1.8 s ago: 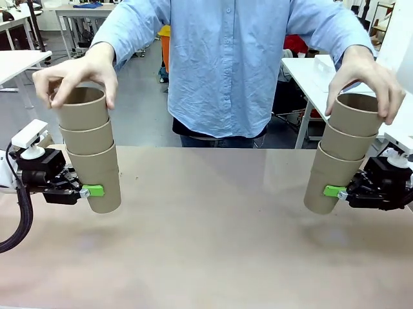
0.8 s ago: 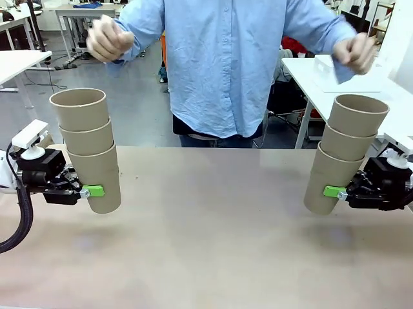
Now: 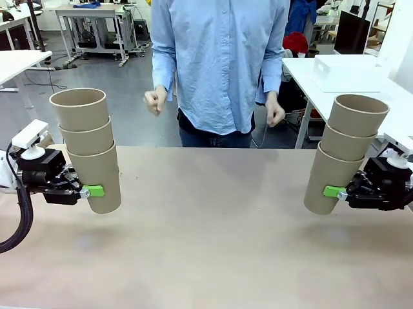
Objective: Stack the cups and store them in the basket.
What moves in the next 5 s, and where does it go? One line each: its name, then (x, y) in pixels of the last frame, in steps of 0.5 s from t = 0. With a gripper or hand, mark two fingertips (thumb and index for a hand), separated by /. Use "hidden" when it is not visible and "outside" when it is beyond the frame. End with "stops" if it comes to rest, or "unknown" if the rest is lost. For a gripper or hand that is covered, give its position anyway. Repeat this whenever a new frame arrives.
hand on the left: (159, 108)/(156, 111) (174, 139)/(168, 140) (176, 140)/(171, 142) (172, 144)/(167, 145) (167, 145)/(161, 146) (172, 142)/(166, 143) (185, 140)/(180, 143) (210, 134)/(206, 138) (254, 112)/(251, 116) (308, 81)/(307, 87) (362, 50)/(363, 57)
hand on the right: (270, 121)/(274, 124) (255, 142)/(259, 143) (252, 142)/(256, 143) (255, 144)/(260, 145) (252, 146)/(257, 147) (252, 141)/(257, 142) (256, 125)/(259, 126) outside outside outside (311, 64)/(308, 67)

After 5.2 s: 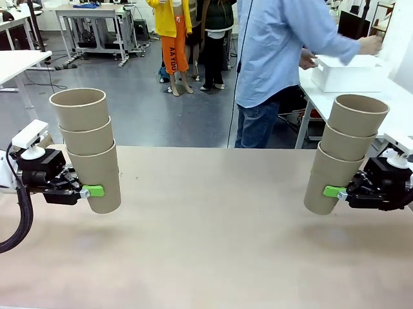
white plastic basket: (350, 73) (350, 72) (339, 67) (334, 42) (329, 44) (325, 50) (318, 57) (286, 79) (262, 93) (238, 108) (221, 129)
hand on the left: (381, 39)/(380, 48) (375, 58)/(389, 61) (376, 59)/(381, 64) (353, 38)/(348, 44) (345, 37)/(341, 43) (333, 35)/(329, 42) (315, 47)/(311, 55) (254, 64)/(254, 73) (220, 72)/(218, 81) (186, 80)/(182, 89) (161, 95)/(155, 105)
hand on the right: (316, 58)/(314, 66) (323, 53)/(321, 61) (318, 46)/(315, 50) (316, 19)/(314, 28) (316, 23)/(314, 31) (330, 25)/(328, 33) (334, 32)/(329, 42) (319, 47)/(314, 57) (304, 63)/(304, 74) (290, 80)/(294, 90) (281, 99)/(290, 109)

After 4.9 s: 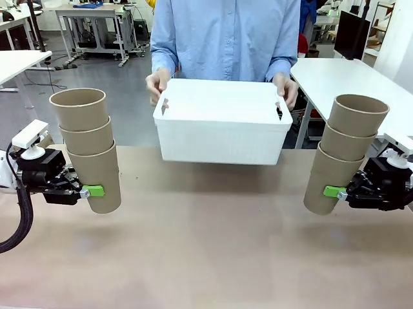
stack of brown cups: (343, 153) (343, 153) (343, 153) (343, 153) (343, 153) (343, 153) (343, 153) (343, 153) (344, 150) (349, 137) (341, 125)
white plastic basket: (222, 121) (219, 156) (221, 180) (217, 184) (213, 181) (213, 182) (213, 184) (214, 184) (214, 180) stops
hand on the left: (163, 88)/(158, 98) (155, 118)/(144, 129) (147, 137)/(136, 148) (140, 140)/(130, 150) (136, 138)/(127, 147) (136, 138)/(127, 148) (137, 139)/(128, 149) (141, 134)/(132, 145) (152, 112)/(144, 127) (156, 111)/(148, 126) (159, 110)/(152, 126)
hand on the right: (281, 94)/(289, 104) (284, 119)/(293, 128) (291, 138)/(300, 149) (288, 139)/(297, 151) (285, 135)/(295, 147) (286, 137)/(296, 149) (288, 139)/(297, 153) (289, 145)/(298, 160) (289, 164)/(296, 177) (289, 166)/(296, 179) (290, 168)/(297, 181)
robot's right gripper: (310, 170)/(323, 189) (310, 170)/(323, 189) (310, 170)/(323, 189) (310, 170)/(323, 189) (310, 170)/(323, 189) (310, 170)/(323, 189) (310, 170)/(323, 189) (310, 170)/(323, 189) (310, 170)/(323, 189) (310, 170)/(323, 189) (320, 138)/(332, 157)

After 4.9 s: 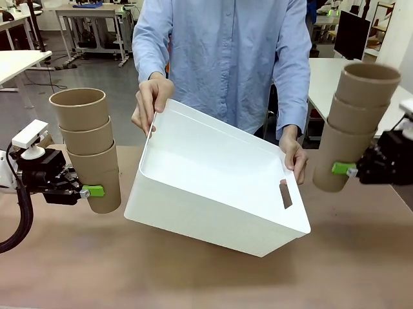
stack of brown cups: (354, 126) (293, 125) (241, 126) (237, 133) (229, 153) (210, 178) (206, 190) (218, 200) (224, 200) (228, 197) (232, 194)
white plastic basket: (216, 180) (218, 181) (219, 180) (220, 180) (220, 180) (220, 180) (217, 180) (215, 181) (217, 177) (220, 172) (223, 168)
hand on the left: (159, 110)/(152, 126) (161, 112)/(153, 127) (162, 112)/(155, 128) (163, 112)/(156, 127) (163, 113)/(156, 127) (163, 114)/(156, 128) (161, 117)/(153, 131) (158, 121)/(150, 134) (156, 120)/(148, 133) (154, 119)/(146, 132) (153, 117)/(144, 130)
hand on the right: (290, 168)/(296, 181) (292, 168)/(298, 181) (294, 167)/(299, 181) (294, 167)/(300, 181) (294, 167)/(300, 181) (294, 168)/(300, 182) (291, 169)/(296, 183) (288, 168)/(295, 182) (291, 158)/(299, 172) (295, 145)/(303, 160) (299, 133)/(308, 148)
robot's right gripper: (319, 147)/(331, 166) (292, 126)/(297, 143) (249, 150)/(244, 171) (251, 152)/(247, 173) (243, 169)/(239, 190) (226, 190)/(223, 212) (221, 195)/(217, 220) (226, 184)/(222, 208) (285, 125)/(284, 145) (345, 126)/(360, 145) (344, 135)/(358, 155)

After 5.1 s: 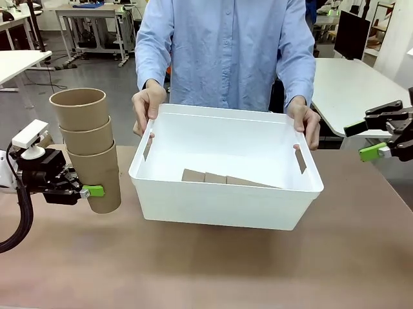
stack of brown cups: (90, 149) (90, 149) (90, 149) (90, 149) (87, 116) (116, 91) (171, 122) (204, 137) (217, 147) (219, 154) (220, 161)
stack of brown cups: (233, 193) (236, 191) (230, 192) (213, 202) (207, 208) (203, 212) (204, 214) (205, 213) (204, 212) (207, 210) (209, 209)
white plastic basket: (224, 167) (226, 166) (229, 164) (228, 167) (222, 173) (217, 177) (218, 178) (220, 178) (219, 177) (221, 175) (223, 174)
hand on the left: (152, 117)/(144, 130) (150, 129)/(143, 143) (149, 141)/(143, 156) (148, 152)/(143, 167) (141, 157)/(136, 173) (136, 159)/(131, 175) (138, 159)/(132, 176) (138, 159)/(132, 175) (138, 157)/(132, 173) (140, 156)/(135, 172) (143, 155)/(137, 171)
hand on the right: (299, 130)/(309, 145) (297, 116)/(307, 132) (295, 101)/(305, 119) (291, 98)/(304, 117) (286, 105)/(298, 126) (284, 109)/(295, 130) (286, 111)/(297, 132) (289, 111)/(300, 132) (288, 111)/(300, 131) (290, 110)/(301, 130) (291, 109)/(303, 129)
robot's left gripper: (104, 191)/(118, 169) (104, 191)/(118, 169) (104, 191)/(118, 169) (104, 191)/(118, 169) (99, 168)/(112, 149) (113, 140)/(123, 122) (161, 172)/(165, 148) (187, 175)/(186, 152) (202, 182)/(200, 160) (208, 189)/(205, 167) (209, 190)/(206, 167)

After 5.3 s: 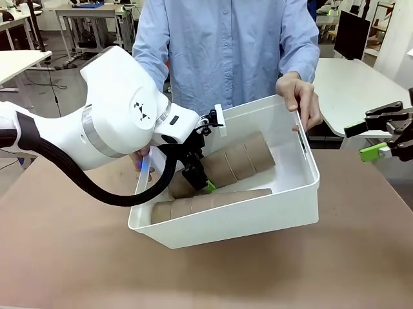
stack of brown cups: (221, 165) (220, 169) (215, 171) (204, 159) (201, 152) (202, 143) (206, 129) (210, 117) (214, 105) (239, 100) (265, 91)
stack of brown cups: (210, 208) (214, 204) (209, 198) (193, 183) (190, 172) (193, 162) (199, 146) (206, 133) (214, 120) (246, 113) (273, 101)
white plastic basket: (225, 173) (229, 172) (226, 168) (220, 159) (218, 152) (219, 144) (221, 130) (226, 119) (231, 109) (247, 104) (266, 94)
hand on the left: (144, 154)/(139, 170) (149, 152)/(144, 167) (148, 143)/(142, 158) (142, 114)/(134, 128) (140, 104)/(133, 117) (143, 99)/(136, 111) (150, 89)/(145, 100) (160, 85)/(158, 97) (170, 80)/(172, 93) (198, 87)/(202, 100) (230, 78)/(233, 91)
hand on the right: (292, 109)/(304, 128) (295, 109)/(306, 126) (294, 109)/(305, 125) (295, 113)/(306, 128) (294, 107)/(304, 122) (291, 98)/(301, 111) (285, 87)/(295, 97) (278, 82)/(287, 91) (270, 77)/(279, 84) (271, 67)/(280, 70) (281, 58)/(290, 60)
robot's left gripper: (212, 188)/(208, 164) (206, 174)/(203, 150) (144, 135)/(151, 116) (30, 115)/(53, 98) (29, 126)/(52, 107) stops

